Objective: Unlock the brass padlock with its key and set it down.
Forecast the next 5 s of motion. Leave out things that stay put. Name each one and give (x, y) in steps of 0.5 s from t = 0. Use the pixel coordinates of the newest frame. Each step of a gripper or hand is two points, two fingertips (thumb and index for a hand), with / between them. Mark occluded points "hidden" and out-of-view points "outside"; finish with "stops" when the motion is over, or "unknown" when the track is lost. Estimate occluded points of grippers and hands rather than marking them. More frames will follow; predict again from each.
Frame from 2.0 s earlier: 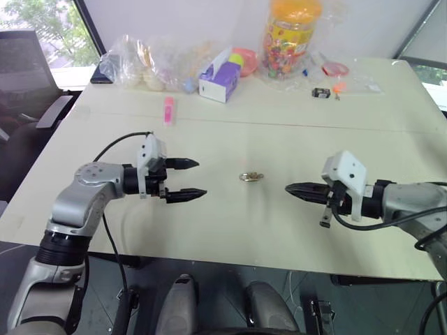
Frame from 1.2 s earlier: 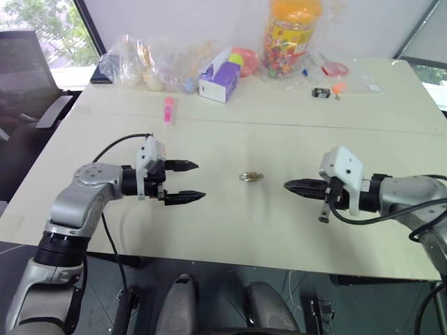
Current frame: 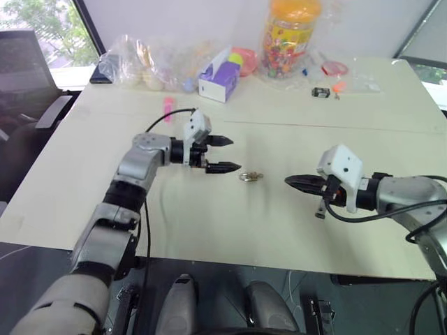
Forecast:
brass padlock: (249, 177) (249, 178) (249, 178) (247, 165) (241, 151) (242, 147) (240, 146) (240, 150) (241, 159) (242, 166) (253, 151)
small metal key: (261, 176) (261, 177) (261, 178) (258, 164) (255, 150) (256, 145) (255, 145) (253, 148) (252, 156) (254, 163) (266, 150)
smartphone: hidden hidden hidden hidden hidden hidden hidden hidden (444, 68) (437, 80) (434, 84)
left gripper: (234, 142)/(242, 167) (246, 156)/(250, 175) (250, 167)/(253, 180) (251, 161)/(252, 170) (249, 145)/(248, 159) (250, 139)/(249, 154) (247, 139)/(247, 154) (246, 143)/(246, 158) (245, 153)/(246, 168) (246, 160)/(248, 175) (260, 143)/(260, 159)
right gripper: (285, 179)/(284, 181) (288, 180)/(287, 182) (289, 181)/(288, 183) (285, 171)/(277, 178) (271, 141)/(254, 153) (255, 146)/(250, 149) (254, 146)/(252, 147) (252, 148)/(251, 150) (252, 155)/(250, 159) (254, 161)/(252, 166) (261, 169)/(258, 169)
human hand on the left: outside outside outside outside outside outside outside outside (437, 74)/(445, 97) (427, 78)/(438, 96) (423, 81)/(435, 97)
human hand on the right: outside outside outside outside outside outside outside outside (446, 85)/(426, 104) (440, 73)/(423, 106) (436, 75)/(421, 106)

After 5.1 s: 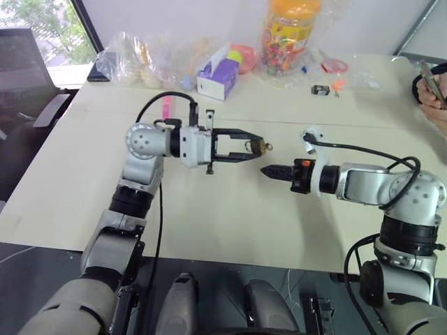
brass padlock: (256, 147) (233, 168) (234, 163) (230, 163) (230, 165) (230, 164) (234, 157) (234, 152) stops
small metal key: (269, 147) (244, 166) (245, 161) (240, 160) (240, 164) (242, 163) (247, 157) (247, 153) stops
left gripper: (263, 139)/(263, 155) (239, 162)/(238, 176) (237, 157)/(237, 172) (233, 156)/(233, 170) (233, 158)/(233, 173) (235, 157)/(234, 172) (242, 151)/(239, 165) (242, 146)/(240, 161) stops
right gripper: (263, 171)/(260, 170) (283, 155)/(269, 172) (261, 127)/(253, 163) (246, 139)/(246, 174) (238, 163)/(239, 167) (239, 162)/(239, 166) (244, 155)/(244, 160) (244, 149)/(244, 156) stops

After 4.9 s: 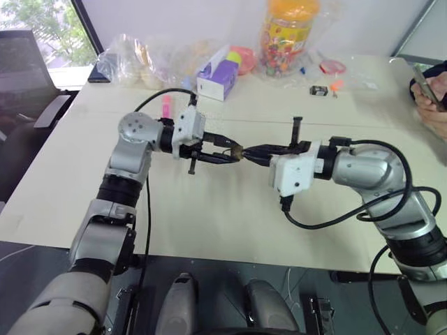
brass padlock: (234, 153) (234, 151) (235, 150) (236, 157) (241, 157) (242, 155) (241, 154) (241, 152) (241, 150) (242, 150) (246, 144)
small metal key: (246, 153) (247, 151) (248, 150) (249, 156) (254, 155) (256, 154) (255, 154) (255, 153) (254, 149) (255, 147) (260, 142)
left gripper: (240, 146)/(240, 161) (242, 144)/(240, 158) (242, 143)/(241, 158) (243, 150)/(242, 164) (247, 149)/(246, 165) (249, 148)/(248, 163) (249, 148)/(247, 163) (250, 147)/(249, 161) (246, 144)/(246, 158) (245, 137)/(243, 161) (241, 136)/(241, 154)
right gripper: (243, 150)/(243, 155) (244, 148)/(244, 154) (246, 147)/(246, 152) (246, 155)/(247, 158) (263, 151)/(259, 173) (263, 152)/(257, 168) (252, 154)/(247, 162) (243, 154)/(240, 156) (244, 151)/(240, 153) (245, 150)/(242, 151) (249, 144)/(247, 146)

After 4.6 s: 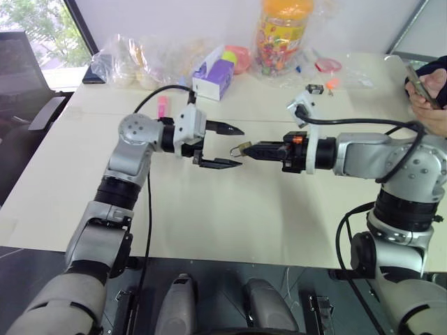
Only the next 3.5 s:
brass padlock: (242, 150) (247, 143) (251, 137) (242, 133) (249, 144) (257, 155) (264, 162) (270, 163)
small metal key: (255, 147) (261, 141) (264, 135) (256, 133) (263, 148) (269, 160) (273, 167) (279, 170)
smartphone: (423, 87) (423, 87) (423, 87) (423, 87) (423, 87) (425, 87) (427, 88) (432, 91)
left gripper: (245, 133)/(243, 163) (240, 137)/(240, 152) (236, 138)/(238, 142) (237, 129)/(240, 135) (234, 128)/(236, 131) (222, 127)/(224, 129) (216, 126)/(218, 128) (213, 131)/(214, 133)
right gripper: (245, 150)/(242, 151) (251, 143)/(248, 144) (253, 137)/(251, 138) (245, 134)/(242, 135) (253, 147)/(250, 148) (259, 159)/(255, 157) (265, 166)/(260, 160) (271, 169)/(269, 169)
human hand on the left: (409, 84)/(424, 100) (409, 84)/(424, 100) (409, 84)/(423, 100) (409, 84)/(423, 100) (409, 84)/(423, 100) (411, 85)/(426, 102) (414, 87)/(428, 103) (420, 89)/(435, 106)
human hand on the right: (421, 78)/(412, 106) (421, 78)/(412, 106) (420, 78)/(411, 106) (420, 78)/(411, 106) (420, 78)/(411, 106) (423, 79)/(413, 107) (426, 81)/(417, 108) (432, 84)/(423, 111)

